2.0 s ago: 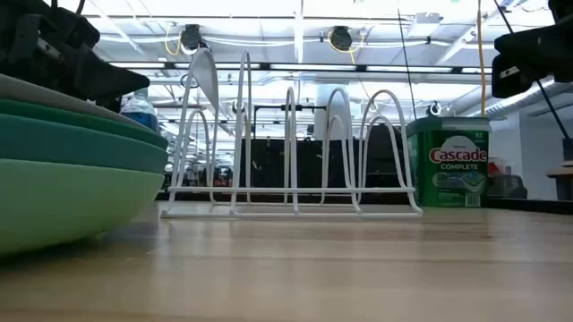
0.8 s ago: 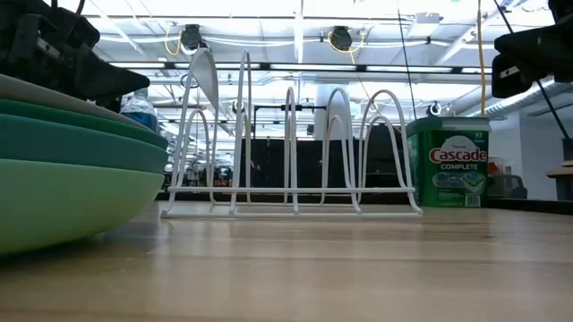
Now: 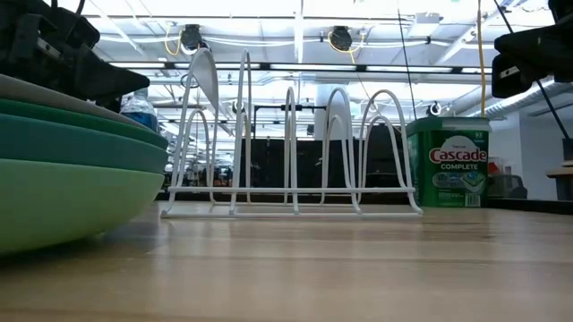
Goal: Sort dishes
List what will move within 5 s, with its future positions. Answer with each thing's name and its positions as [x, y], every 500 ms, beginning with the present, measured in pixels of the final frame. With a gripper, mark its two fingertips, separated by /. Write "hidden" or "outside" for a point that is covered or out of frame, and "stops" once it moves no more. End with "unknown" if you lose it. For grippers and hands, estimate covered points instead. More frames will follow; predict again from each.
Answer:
grey plate: [56, 109] [56, 109] [56, 109] [56, 109] [56, 109] [55, 105] [54, 94] stops
dark green plate: [70, 132] [70, 132] [70, 132] [70, 132] [70, 132] [70, 131] [70, 127] [70, 127] [69, 128] [67, 135] [64, 142]
teal plate: [70, 156] [70, 156] [70, 156] [70, 156] [70, 156] [70, 155] [70, 153] [70, 153] [69, 154] [65, 161] [61, 167]
robot's left gripper: [143, 81]/[143, 81] outside outside [135, 16]/[133, 13] [56, 134]/[35, 122] [30, 159]/[4, 146] [33, 148]/[7, 134] [10, 133]/outside outside outside outside
robot's right gripper: [499, 43]/[498, 44] [497, 43]/[495, 44] [482, 31]/[481, 32] outside outside outside stops

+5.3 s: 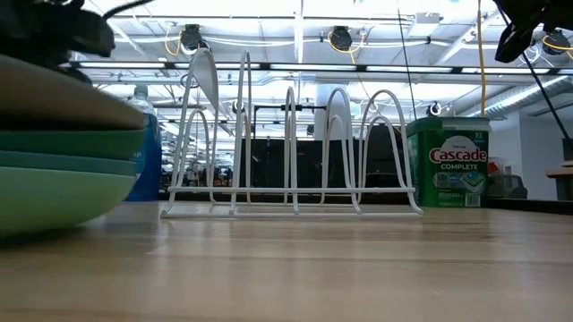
grey plate: [56, 98] [70, 113] [65, 104] [63, 100] [63, 100] [63, 99] [64, 97] [63, 95] [60, 94] [47, 98] [23, 114]
dark green plate: [63, 147] [72, 147] [69, 143] [68, 141] [68, 141] [68, 141] [68, 141] [65, 140] [59, 138] [47, 137] [28, 141]
teal plate: [58, 171] [68, 170] [68, 169] [68, 169] [68, 169] [68, 169] [68, 169] [65, 168] [59, 166] [48, 164] [28, 165]
light green plate: [56, 199] [65, 199] [65, 199] [65, 199] [65, 199] [65, 199] [65, 199] [63, 198] [56, 198] [45, 197] [27, 194]
robot's left gripper: [51, 137]/[48, 136] [68, 128]/[57, 124] [79, 94]/[59, 77] outside outside outside outside outside outside outside outside

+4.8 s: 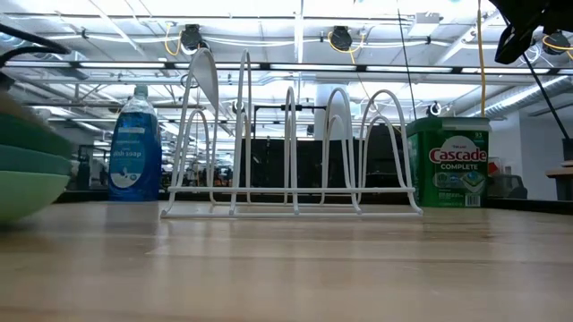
grey plate: [14, 113] [36, 116] [36, 116] [36, 116] [36, 116] [40, 119] [44, 121] [48, 123] [58, 109] [71, 65] [94, 60]
dark green plate: [29, 140] [27, 143] [27, 143] [27, 143] [27, 143] [26, 147] [26, 151] [25, 155] stops
robot's left gripper: outside outside outside [64, 111]/[32, 111] [100, 117]/[63, 113] [100, 126]/[58, 119] [101, 154]/[57, 153] [99, 154]/[91, 154] [106, 150]/[106, 150] [149, 65]/[149, 65] [163, 23]/[163, 23]

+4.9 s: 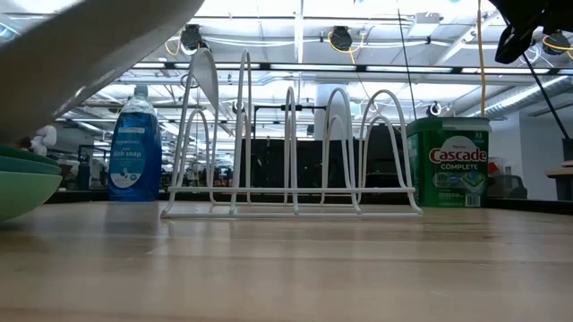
grey plate: [82, 59] [146, 79] [226, 153] [327, 219] [367, 245] [367, 245] [378, 245] [398, 238] [418, 133] [392, 64] [318, 9]
dark green plate: [25, 158] [25, 158] [25, 158] [25, 158] [25, 158] [25, 158] [26, 159] [33, 159] [34, 151] stops
robot's left gripper: [158, 30]/[158, 30] outside outside [172, 11]/outside [176, 78]/[130, 70] [181, 196]/[118, 220] [193, 219]/[147, 239] [199, 235]/[196, 236] [233, 118]/[232, 118] outside outside

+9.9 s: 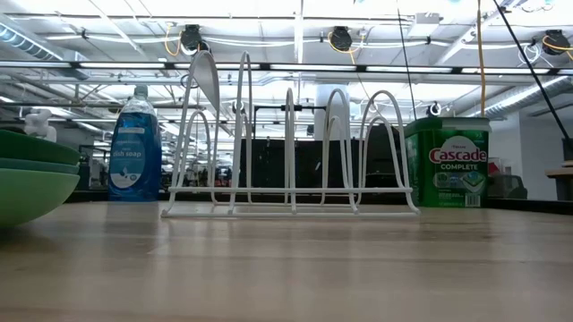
grey plate: hidden hidden [251, 0] [237, 10] [240, 37] [237, 66] [235, 76] [233, 81] [232, 87] [228, 108] [226, 123]
robot's right gripper: outside outside outside outside outside [242, 6]/[243, 7] [237, 18]/[239, 19] [237, 20]/[238, 21] [233, 22]/[235, 24] [214, 10]/[223, 20] outside

